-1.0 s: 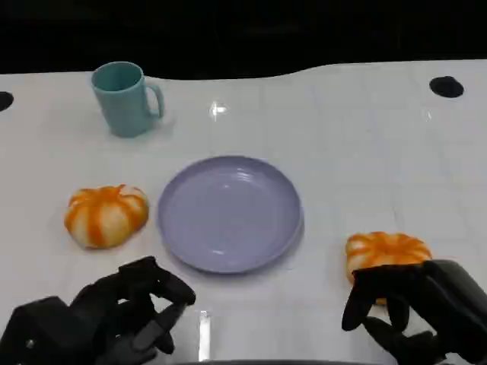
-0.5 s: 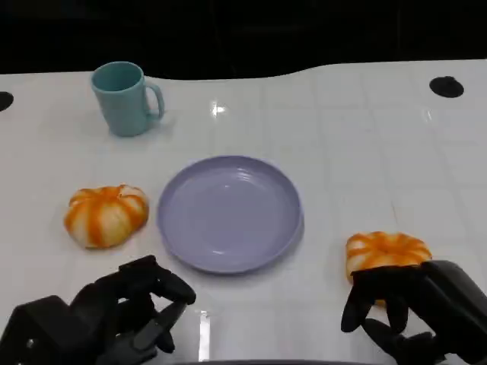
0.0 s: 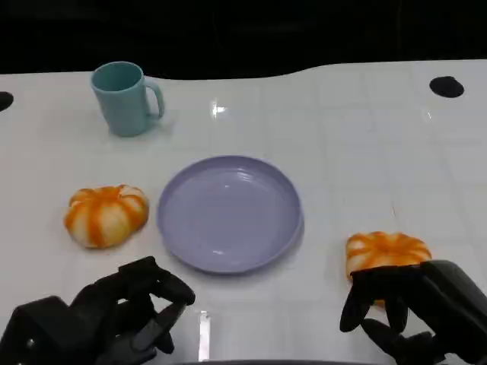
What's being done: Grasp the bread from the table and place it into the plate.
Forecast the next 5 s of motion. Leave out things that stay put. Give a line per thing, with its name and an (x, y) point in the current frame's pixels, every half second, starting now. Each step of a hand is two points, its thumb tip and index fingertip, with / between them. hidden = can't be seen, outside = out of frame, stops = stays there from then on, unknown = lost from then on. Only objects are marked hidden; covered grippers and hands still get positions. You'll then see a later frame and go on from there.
orange-striped bread roll: (389, 268) (389, 268) (389, 268) (389, 268) (386, 265) (380, 258) (373, 251) (358, 220) (316, 197) (265, 191) (236, 208)
left robot hand: (182, 305)/(192, 300) (182, 305)/(192, 300) (182, 304)/(192, 299) (183, 304)/(193, 298) (184, 303)/(194, 297) (186, 301)/(196, 296) (188, 299)/(198, 294) (190, 304)/(200, 298) (191, 307)/(202, 302) stops
right robot hand: (363, 322)/(344, 328) (362, 313)/(335, 292) (372, 313)/(344, 268) (381, 313)/(354, 244) (384, 308)/(358, 231) (379, 295)/(356, 235) (373, 283)/(354, 238) (359, 256)/(343, 213) (319, 232)/(303, 190) (268, 222)/(250, 182) (242, 229)/(220, 181)

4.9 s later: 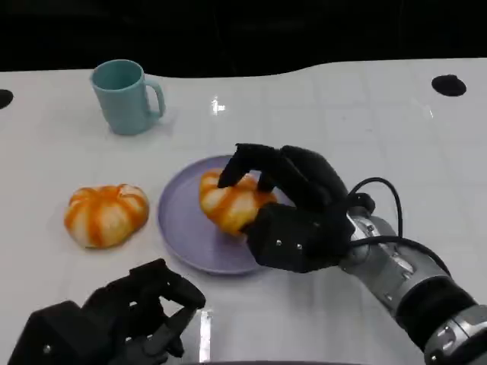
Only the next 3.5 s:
orange-striped bread roll: (238, 202) (227, 233) stops
right robot hand: (243, 229)/(221, 185) (240, 230)/(218, 164) (265, 246)/(240, 172) (314, 263)/(288, 217) (352, 299)/(332, 290) (370, 316)/(352, 321) (373, 319)/(354, 323) (374, 320)/(356, 325)

